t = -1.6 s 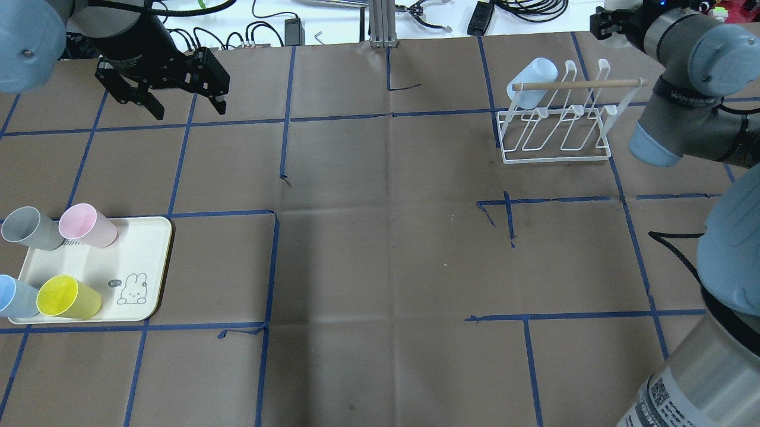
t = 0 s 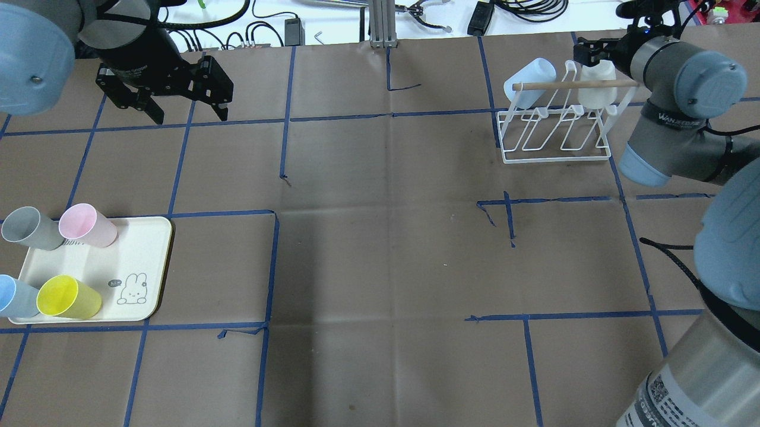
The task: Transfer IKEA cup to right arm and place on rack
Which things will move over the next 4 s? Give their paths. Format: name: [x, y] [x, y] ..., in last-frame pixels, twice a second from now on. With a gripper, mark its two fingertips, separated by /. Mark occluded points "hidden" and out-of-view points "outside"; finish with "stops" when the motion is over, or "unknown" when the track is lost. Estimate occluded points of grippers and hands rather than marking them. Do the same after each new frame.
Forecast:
robot's right gripper: [582, 40]/[628, 29] outside [555, 20]/[607, 5] [510, 96]/[565, 91] [484, 162]/[544, 162] [490, 160]/[554, 160] [491, 158]/[557, 158] [495, 157]/[562, 156] [500, 160]/[568, 160]

